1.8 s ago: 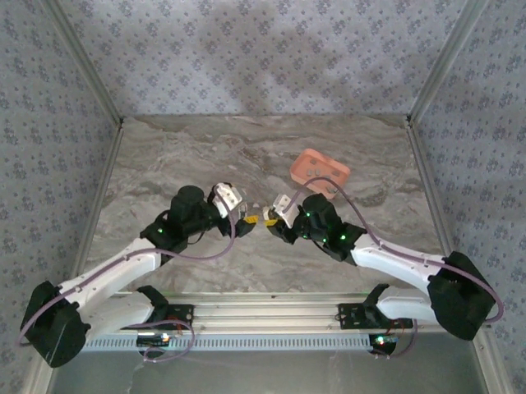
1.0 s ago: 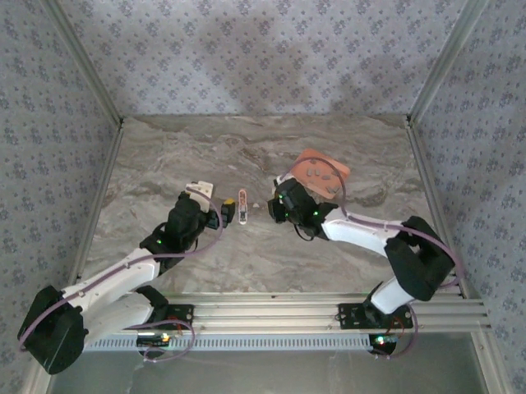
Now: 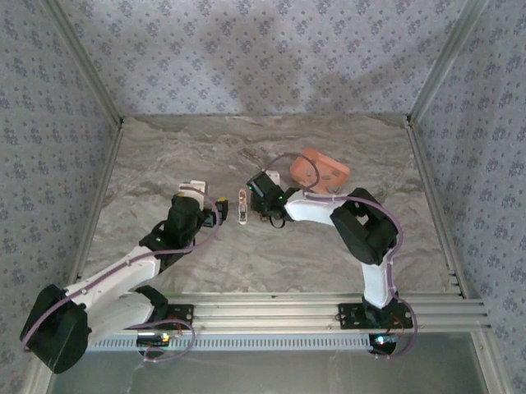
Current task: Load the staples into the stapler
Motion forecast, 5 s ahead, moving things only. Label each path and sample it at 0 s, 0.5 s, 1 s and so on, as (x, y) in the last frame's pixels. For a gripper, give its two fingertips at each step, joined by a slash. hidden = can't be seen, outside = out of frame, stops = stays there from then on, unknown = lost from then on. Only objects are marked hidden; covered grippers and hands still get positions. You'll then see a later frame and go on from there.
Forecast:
pink plastic tray: (320, 172) (320, 172) (320, 172) (320, 172) (320, 172) (320, 173) (322, 174) (323, 176) (324, 178) (323, 181) (321, 187)
robot's left gripper: (192, 195)/(221, 199) (191, 195)/(221, 198) (193, 196)/(222, 199) (200, 200)/(228, 204) (205, 197)/(233, 202) stops
robot's right gripper: (257, 200)/(268, 201) (259, 199)/(266, 199) (259, 195)/(271, 196) (293, 186)/(309, 187) (305, 182)/(320, 181) (306, 187)/(316, 186) (310, 188)/(314, 188) (308, 202)/(311, 202) (309, 193)/(323, 191) (310, 195)/(321, 194) (305, 211)/(315, 210)

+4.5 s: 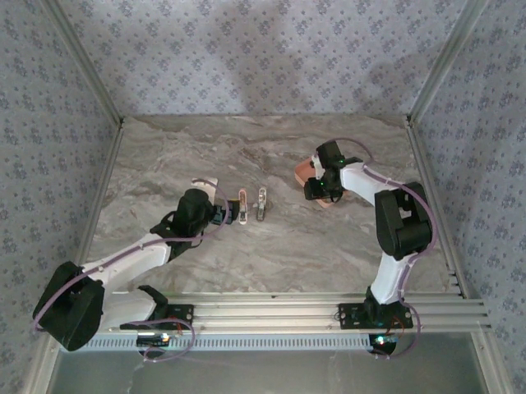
pink plastic tray: (323, 181) (321, 187) (319, 193) (317, 198) stops
robot's right gripper: (310, 195)/(321, 194) (305, 211)/(315, 209) (306, 215)/(317, 216) (318, 194)/(328, 196) (315, 190)/(324, 192) (316, 202)/(327, 199) (317, 205)/(327, 202) (320, 205)/(326, 203) (317, 201)/(324, 198) (319, 199)/(323, 198) (315, 198)/(318, 197)

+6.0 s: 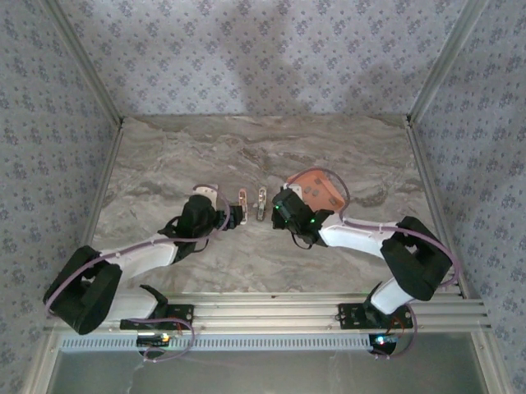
robot's left gripper: (216, 206)/(239, 207) (247, 205)/(264, 207) (254, 209)/(270, 211) (257, 211)/(274, 213) (259, 214)/(275, 216) (261, 213)/(276, 215) (234, 204)/(256, 207) (201, 217)/(227, 215) (197, 215)/(223, 212) stops
robot's right gripper: (278, 212)/(281, 212) (288, 211)/(291, 211) (310, 212)/(313, 213) (314, 208)/(317, 208) (313, 208)/(316, 209) (307, 210)/(310, 211) (283, 202)/(286, 202) (262, 204)/(265, 204) stops

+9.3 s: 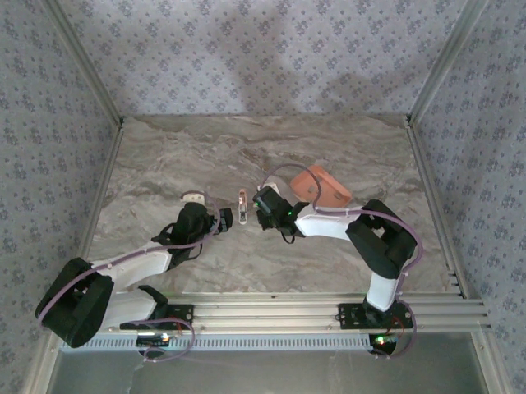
robot's left gripper: (201, 214)/(227, 211) (201, 214)/(227, 211) (201, 214)/(227, 211) (201, 214)/(227, 211) (201, 214)/(227, 211) (201, 214)/(227, 211) (201, 214)/(227, 211) (211, 211)/(235, 210) (244, 213)/(260, 216) (264, 218)/(276, 221) (269, 221)/(281, 224)
robot's right gripper: (267, 212)/(269, 212) (266, 210)/(269, 209) (266, 212)/(268, 211) (266, 213)/(268, 212) (266, 213)/(268, 213) (266, 215)/(268, 214) (269, 215)/(272, 215) (272, 213)/(274, 213) (288, 212)/(290, 212) (300, 215)/(302, 215) (302, 215)/(305, 215)

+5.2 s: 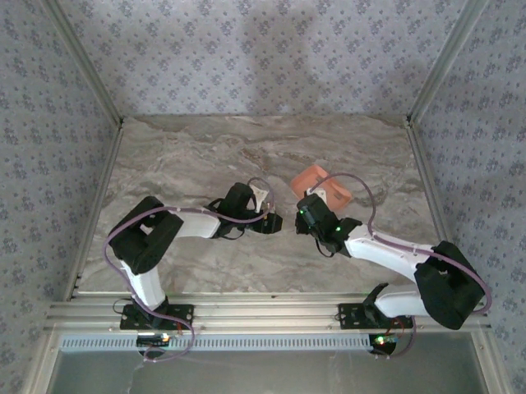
robot's left gripper: (270, 221)/(282, 224) (264, 220)/(277, 223) (233, 213)/(252, 215) (223, 214)/(243, 215) stops
robot's right gripper: (303, 215)/(305, 215) (296, 214)/(299, 214) (277, 212)/(279, 212) (272, 213)/(274, 213) stops

